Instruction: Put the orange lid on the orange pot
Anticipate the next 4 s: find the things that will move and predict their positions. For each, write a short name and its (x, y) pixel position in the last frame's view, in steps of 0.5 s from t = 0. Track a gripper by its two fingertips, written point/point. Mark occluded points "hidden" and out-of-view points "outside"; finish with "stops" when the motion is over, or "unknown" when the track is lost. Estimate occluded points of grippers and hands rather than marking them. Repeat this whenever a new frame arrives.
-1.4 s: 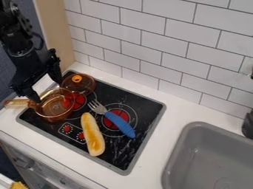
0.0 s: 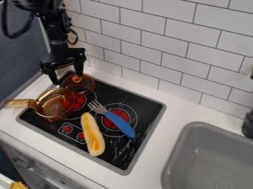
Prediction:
transparent orange lid: (79, 84) (79, 84) (79, 84) (81, 85) (80, 77) (73, 71) (48, 82) (50, 89) (53, 97)
black robot gripper: (57, 84)/(80, 76) (65, 86)/(87, 82) (70, 84)/(86, 81) (74, 84)/(87, 81) (72, 76)/(85, 71) (64, 69)/(77, 64) (39, 80)/(53, 75) (41, 88)/(56, 84) (44, 95)/(58, 92)

